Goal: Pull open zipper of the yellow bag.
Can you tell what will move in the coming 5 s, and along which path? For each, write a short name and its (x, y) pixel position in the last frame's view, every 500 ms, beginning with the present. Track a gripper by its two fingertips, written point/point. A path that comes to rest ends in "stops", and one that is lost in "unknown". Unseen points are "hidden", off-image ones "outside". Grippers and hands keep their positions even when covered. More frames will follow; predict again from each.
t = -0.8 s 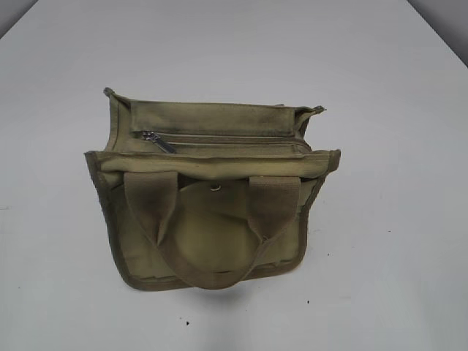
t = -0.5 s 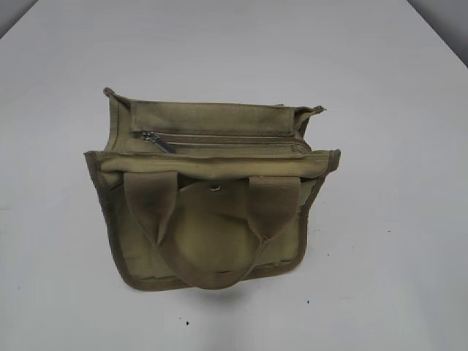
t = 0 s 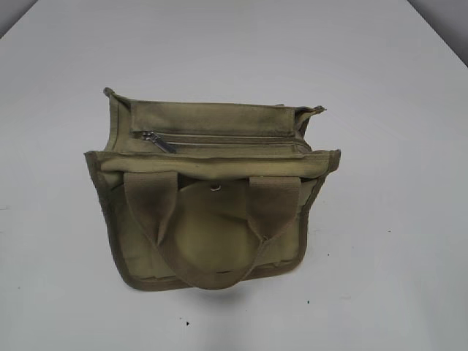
yellow canvas bag: (210, 190) (210, 190) (210, 190) (210, 190) (210, 190) (214, 189) (219, 187) stops
robot's left gripper: outside outside outside (66, 117)/(79, 99) (123, 120)/(138, 103) (153, 121)/(159, 115) (163, 106)/(163, 106) (167, 103)/(167, 103) stops
robot's right gripper: outside outside outside (341, 117)/(362, 77) (237, 110)/(256, 70) (188, 90)/(207, 54) (165, 113)/(182, 77) (168, 140)/(180, 112) (173, 131)/(176, 124) (185, 135)/(185, 135) (262, 144)/(262, 144)

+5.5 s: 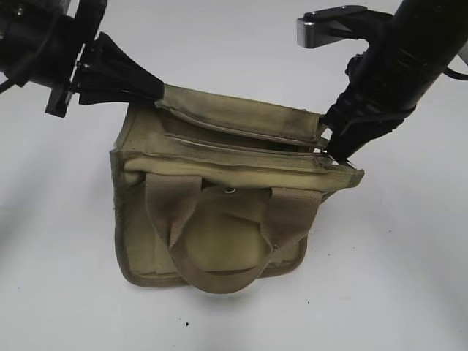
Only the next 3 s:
yellow canvas bag: (222, 188) (218, 189) (211, 189) stops
robot's left gripper: (166, 100)/(166, 100) (163, 99)/(167, 94) (67, 62)/(92, 47) outside outside stops
robot's right gripper: (335, 160)/(335, 160) (340, 161)/(349, 155) (376, 193)/(414, 171) outside outside outside outside

